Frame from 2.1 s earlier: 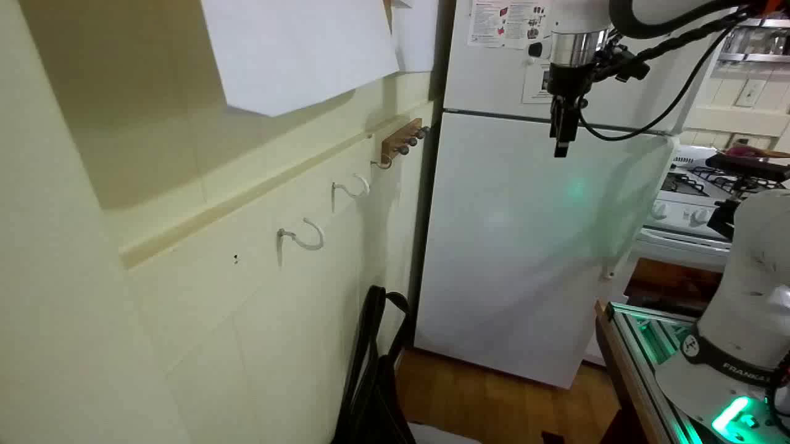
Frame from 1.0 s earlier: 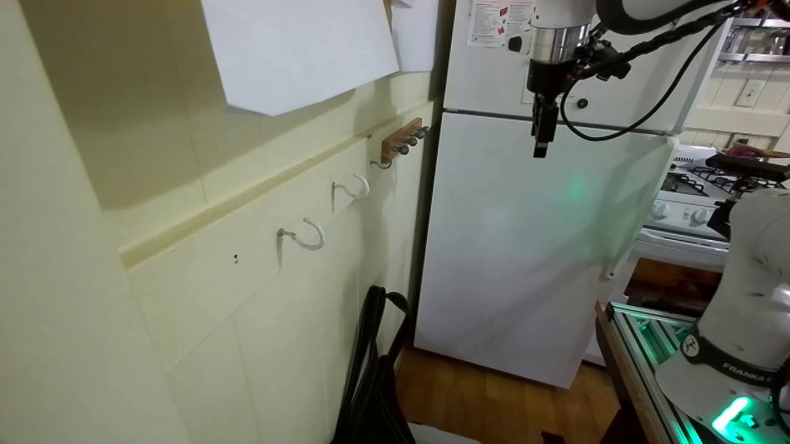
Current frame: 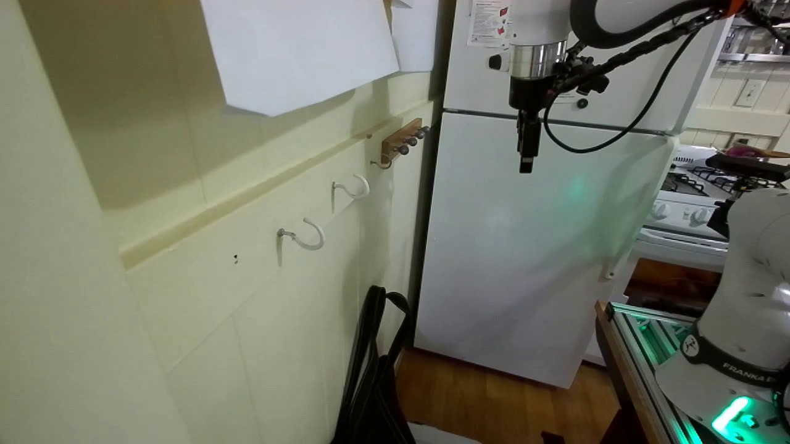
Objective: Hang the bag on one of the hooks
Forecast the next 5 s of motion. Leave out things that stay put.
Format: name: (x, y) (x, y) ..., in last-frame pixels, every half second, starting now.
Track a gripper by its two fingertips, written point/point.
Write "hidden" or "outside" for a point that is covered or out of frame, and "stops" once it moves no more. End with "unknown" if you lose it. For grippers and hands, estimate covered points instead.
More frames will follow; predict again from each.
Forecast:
gripper: (523, 151)/(526, 171) (523, 150)/(526, 171) (515, 166)/(516, 188) (490, 190)/(491, 209) (474, 227)/(478, 249) (472, 233)/(477, 255) (459, 252)/(460, 275) (443, 259)/(446, 283) (439, 259)/(442, 282) (432, 262)/(435, 285) (420, 270)/(425, 291)

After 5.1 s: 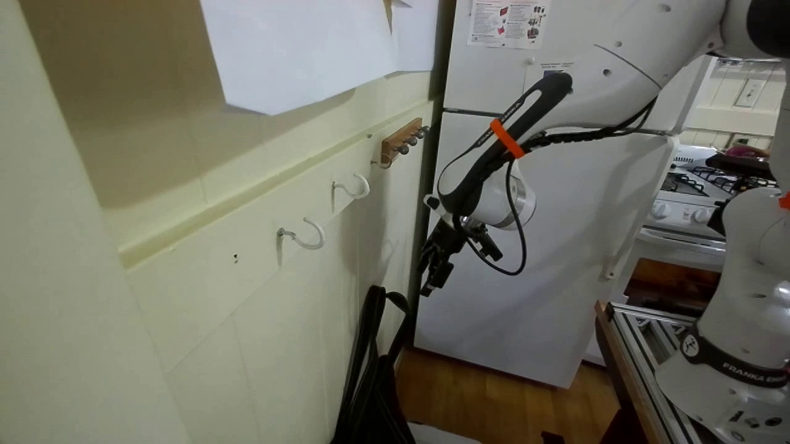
gripper: (419, 272)/(425, 294) (408, 290)/(415, 312) (394, 292)/(402, 316) (388, 294)/(396, 319) (386, 289)/(393, 315) (382, 286)/(389, 313) (397, 290)/(403, 316) (404, 289)/(409, 314) (407, 288)/(411, 313) (398, 289)/(401, 312) (399, 307)/(400, 317)

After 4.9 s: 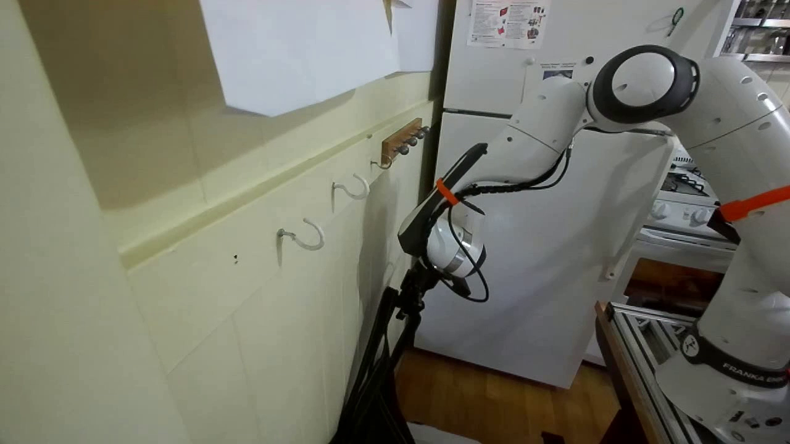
black tote bag: (377, 401) (377, 401) (377, 399) (381, 398) (387, 395) (395, 392) (409, 384) (420, 376) (424, 370) (429, 353) (430, 337)
gripper: (398, 306)/(400, 317) (400, 316)/(400, 317) (400, 312)/(400, 314) (408, 305)/(409, 307) (418, 300)/(418, 302) (422, 291)/(423, 293) (414, 264)/(415, 265) (407, 238)/(408, 240) (406, 213)/(407, 214) (410, 180)/(410, 182) (414, 152)/(414, 154)

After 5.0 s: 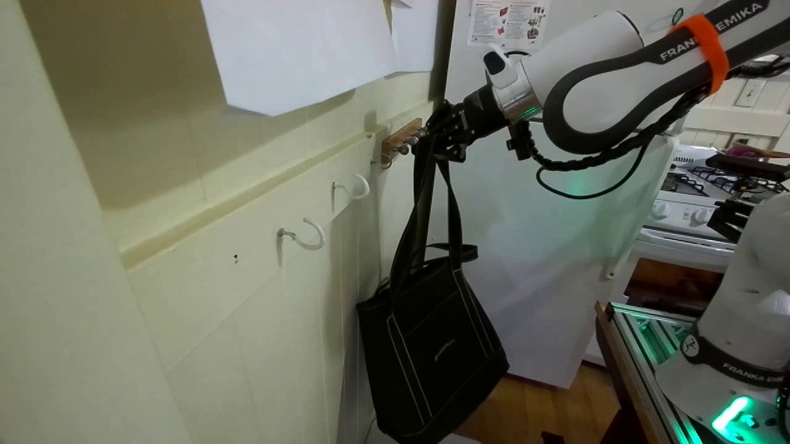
black tote bag: (430, 337) (424, 346) (425, 347) (427, 346) (429, 341) (431, 335) (435, 322) (435, 315) (431, 322) stops
gripper: (414, 152)/(414, 154) (409, 156)/(409, 158) (408, 163)/(409, 165) (408, 159)/(408, 160) (407, 149)/(407, 151) (404, 134)/(404, 136) (408, 120)/(408, 122) (404, 116)/(404, 118) (395, 124)/(395, 126) stops

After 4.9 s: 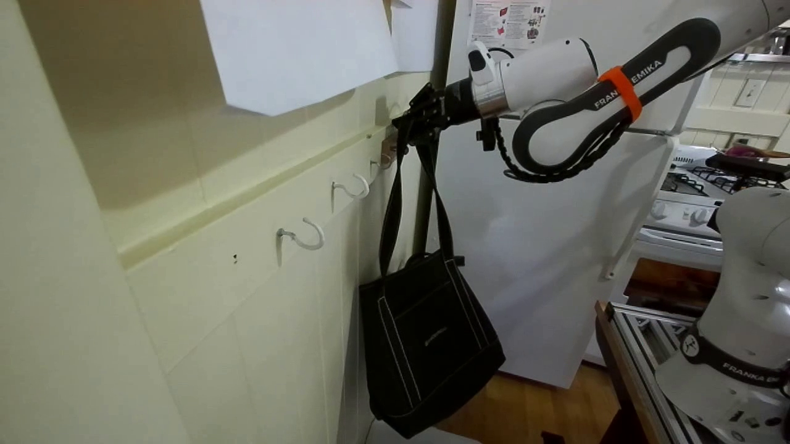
gripper: (393, 124)/(393, 128) (392, 120)/(393, 144) (395, 107)/(395, 143) (399, 109)/(402, 143) (408, 119)/(413, 151) (411, 117)/(415, 148) (422, 106)/(420, 134) (430, 102)/(423, 130) (424, 110)/(417, 138) (421, 105)/(413, 134) (417, 110)/(409, 139)

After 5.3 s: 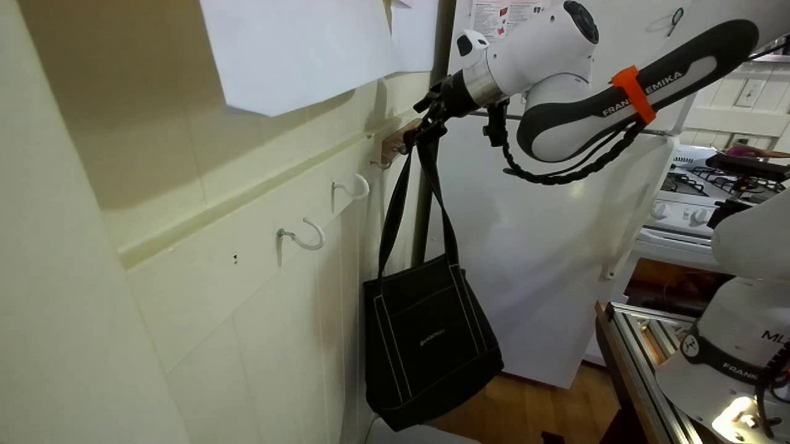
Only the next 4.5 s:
black tote bag: (430, 324) (423, 331) (424, 332) (424, 330) (424, 327) (422, 327) (418, 329) stops
gripper: (415, 111)/(407, 141) (411, 117)/(404, 146) (409, 114)/(402, 144) (402, 100)/(395, 133) (413, 96)/(404, 128) (421, 100)/(410, 131) (423, 120)/(414, 152) (422, 130)/(416, 162) (425, 144)/(423, 177) (430, 156)/(431, 187)

